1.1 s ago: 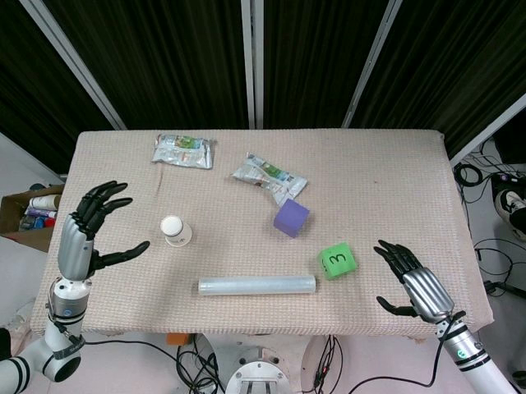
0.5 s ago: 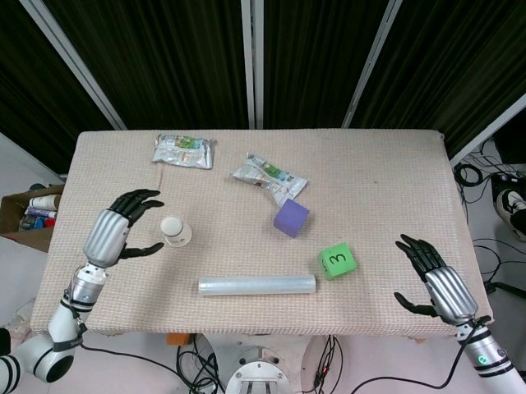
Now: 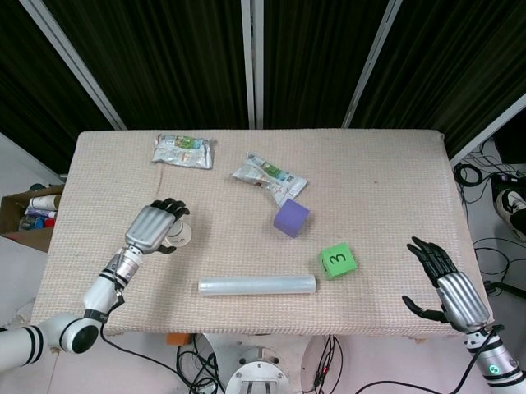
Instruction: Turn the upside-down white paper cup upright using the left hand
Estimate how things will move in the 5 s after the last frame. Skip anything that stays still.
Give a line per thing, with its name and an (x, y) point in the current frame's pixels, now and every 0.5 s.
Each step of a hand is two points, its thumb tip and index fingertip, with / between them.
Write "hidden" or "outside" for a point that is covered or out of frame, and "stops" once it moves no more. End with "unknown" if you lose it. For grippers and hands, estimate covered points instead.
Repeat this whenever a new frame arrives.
white paper cup: (176, 231) (177, 229) (182, 225) (183, 221) (163, 220) (161, 222) (162, 222) (168, 219) (167, 214) (168, 212) (164, 210)
left robot hand: (175, 249)/(189, 213) (178, 241)/(186, 213) (182, 233)/(180, 212) (183, 230)/(179, 206) (166, 238)/(173, 199) (159, 237)/(174, 199) (143, 230)/(165, 199) (166, 236)/(183, 208) (171, 225)/(173, 202) (174, 221)/(165, 196) (162, 223)/(149, 187)
right robot hand: (404, 297)/(408, 245) (405, 297)/(411, 245) (406, 296)/(413, 245) (405, 296)/(411, 245) (406, 296)/(413, 245) (408, 296)/(415, 245) (407, 296)/(414, 245) (407, 296)/(414, 245) stops

